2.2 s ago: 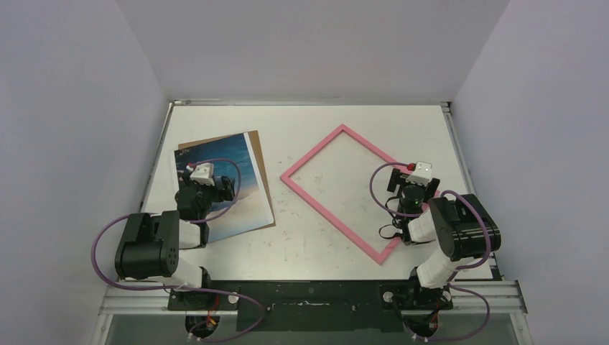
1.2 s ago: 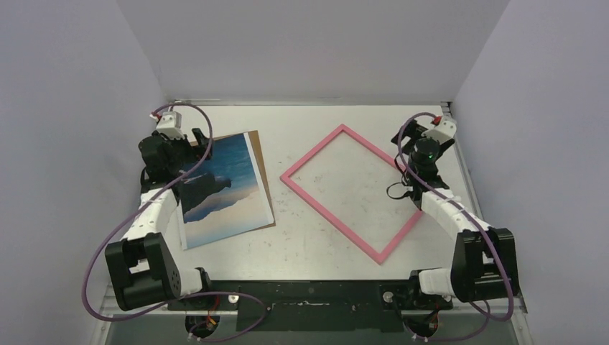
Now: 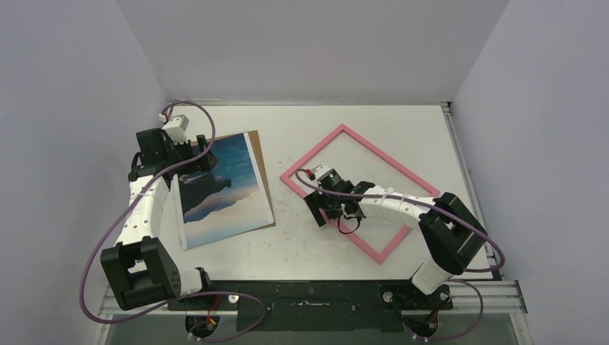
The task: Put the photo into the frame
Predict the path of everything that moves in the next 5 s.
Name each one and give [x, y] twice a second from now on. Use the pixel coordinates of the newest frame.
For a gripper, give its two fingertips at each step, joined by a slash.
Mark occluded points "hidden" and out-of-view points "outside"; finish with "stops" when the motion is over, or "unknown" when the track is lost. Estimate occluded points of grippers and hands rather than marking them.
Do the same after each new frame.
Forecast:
pink wooden picture frame: [361, 189] [354, 179] [344, 168] [324, 169] [316, 177] [309, 176] [303, 174] [304, 168] [303, 165] [303, 165] [316, 152]
robot's left gripper: [193, 163]/[218, 160] [196, 165]/[221, 163] [210, 158]/[233, 171] [226, 137]/[240, 167] [249, 155]/[249, 184] [261, 165]/[257, 183] [262, 157]/[262, 163] [265, 154]/[265, 160] [266, 145]/[266, 152] [267, 146]/[267, 153] [265, 126]/[268, 154]
robot's right gripper: [318, 219]/[337, 206] [324, 216]/[328, 214] [301, 183]/[306, 181] [285, 185]/[289, 183] [280, 187]/[284, 185] [275, 185]/[279, 184] [270, 177]/[275, 175] [283, 145]/[307, 130] [297, 180]/[317, 151] [296, 180]/[306, 163] [308, 152]/[314, 146]

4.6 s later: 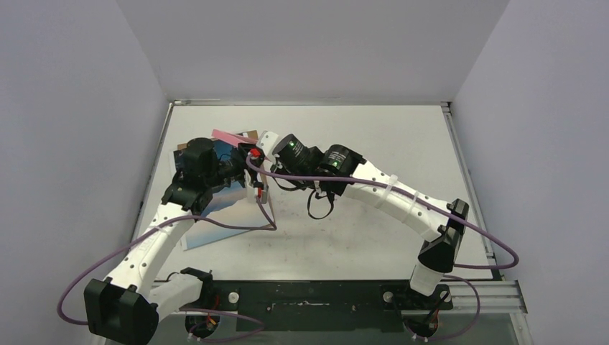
pink wooden picture frame: [303, 165] [321, 147] [310, 146] [314, 161] [319, 172] [323, 180] [328, 188] [328, 189] [328, 189] [332, 188] [338, 187]
robot's left gripper: [267, 146]/[267, 153] [261, 123]/[266, 152] [233, 123]/[251, 151] [225, 147]/[248, 164] [228, 158]/[252, 171] [236, 166]/[258, 177] [239, 169]/[260, 179] [226, 167]/[249, 173] [161, 175]/[187, 174] [147, 188]/[173, 189] [149, 196]/[172, 197]
robot's right gripper: [299, 173]/[303, 165] [318, 138]/[324, 133] [318, 122]/[324, 121] [340, 149]/[346, 150] [356, 167]/[362, 168] [368, 187]/[375, 187] [372, 194]/[379, 193] [362, 181]/[383, 180] [259, 168]/[282, 161] [250, 192]/[271, 186] [262, 188]/[283, 183]

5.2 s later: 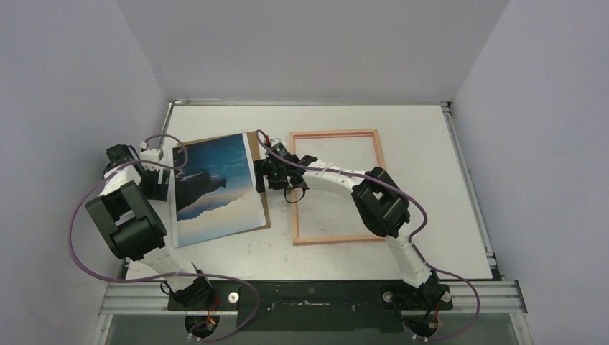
blue seascape photo: [215, 189] [215, 189] [217, 188] [222, 186] [225, 185] [226, 184] [226, 183] [229, 181] [233, 179] [232, 177] [230, 175]
brown backing board: [222, 185] [222, 185] [222, 185] [224, 185] [227, 185] [228, 185] [230, 185] [234, 184] stops
robot's left gripper: [144, 198]/[166, 199] [145, 197]/[165, 200] [154, 192]/[173, 194] [160, 191]/[178, 193] [167, 190]/[184, 191] [167, 190]/[184, 192] [169, 189]/[186, 191] [173, 190]/[189, 192] stops
robot's right gripper: [258, 189]/[279, 185] [253, 190]/[273, 187] [250, 195]/[269, 193] [251, 196]/[269, 197] [255, 195]/[273, 196] [253, 193]/[270, 195] [243, 178]/[253, 185] [248, 186]/[258, 192] [258, 182]/[265, 185] [261, 179]/[265, 180] [269, 171]/[271, 172]

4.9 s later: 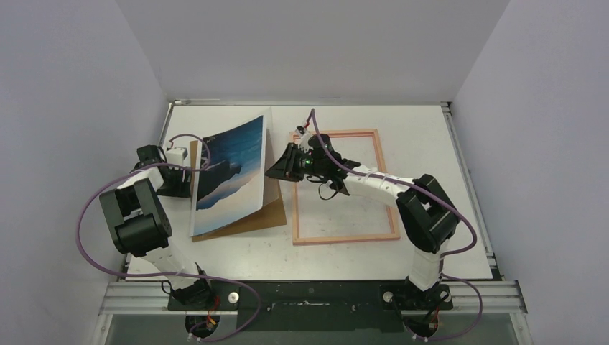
pink wooden picture frame: [342, 187] [342, 187] [342, 187] [342, 187] [342, 187] [341, 187] [337, 187] [329, 188] stops
blue seascape photo: [230, 174] [228, 175] [238, 186] [238, 186] [238, 186] [238, 186] [236, 186] [227, 185] [223, 185] stops
brown backing board: [236, 184] [236, 184] [237, 184] [237, 184] [237, 184] [237, 184] [235, 184] [226, 183] stops
clear plastic sheet: [235, 174] [247, 170] [308, 158] [340, 150] [358, 146] [363, 151] [358, 156] [351, 157] [340, 159] [311, 165] [306, 180]
robot's left gripper: [173, 194]/[189, 195] [173, 194]/[189, 195] [173, 196]/[192, 198] [207, 157]/[231, 165] [275, 179]/[296, 187] [287, 181]/[299, 186] [287, 182]/[294, 185] [275, 184]/[282, 187] [264, 183]/[284, 186] [233, 149]/[249, 145] [232, 166]/[246, 161]
robot's right gripper: [267, 173]/[269, 174] [285, 158]/[286, 159] [331, 132]/[332, 133] [357, 118]/[359, 119] [387, 119]/[389, 119] [388, 128]/[390, 129] [381, 135]/[383, 136] [376, 137]/[377, 138] [370, 134]/[372, 135] [319, 135]/[321, 136] [333, 170]/[335, 170]

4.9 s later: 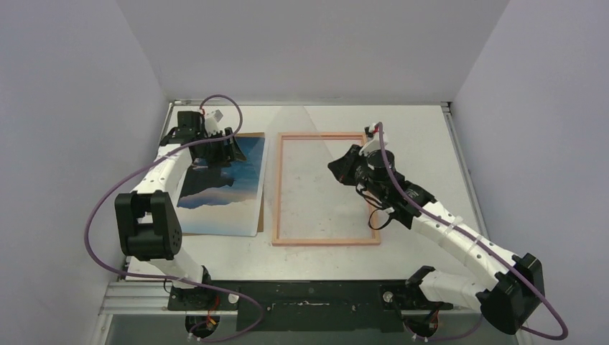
clear plastic sheet: [304, 179] [314, 185] stops
robot's left gripper: [232, 164]/[246, 159] [239, 170]/[250, 166] [253, 177]/[265, 176] [263, 185]/[269, 184] [270, 187]/[273, 187] [271, 187]/[274, 187] [271, 188]/[274, 188] [268, 185]/[271, 185] [267, 187]/[270, 187] stops
robot's right gripper: [330, 163]/[332, 164] [349, 172]/[350, 172] [359, 176]/[361, 177] [361, 182]/[362, 182] [360, 189]/[361, 190] [359, 191]/[360, 192] [359, 194]/[361, 195] [359, 195]/[361, 196] [357, 193]/[358, 194] [355, 188]/[356, 189] [351, 185]/[352, 186]

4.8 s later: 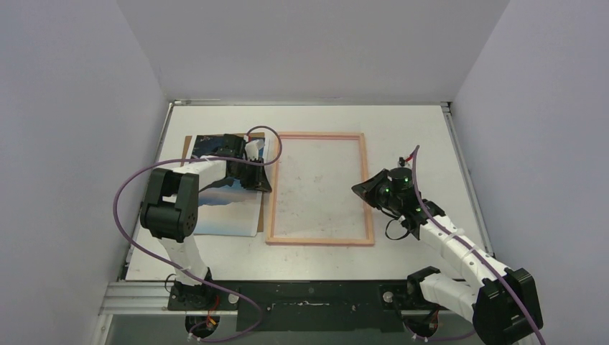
robot's right gripper: [353, 188]/[354, 189] [349, 179]/[350, 180] [351, 182]/[352, 184] [351, 182]/[351, 183] [347, 179]/[348, 180] [344, 178]/[344, 179] [344, 174]/[345, 175] [349, 184]/[350, 185] [356, 186]/[357, 188] stops

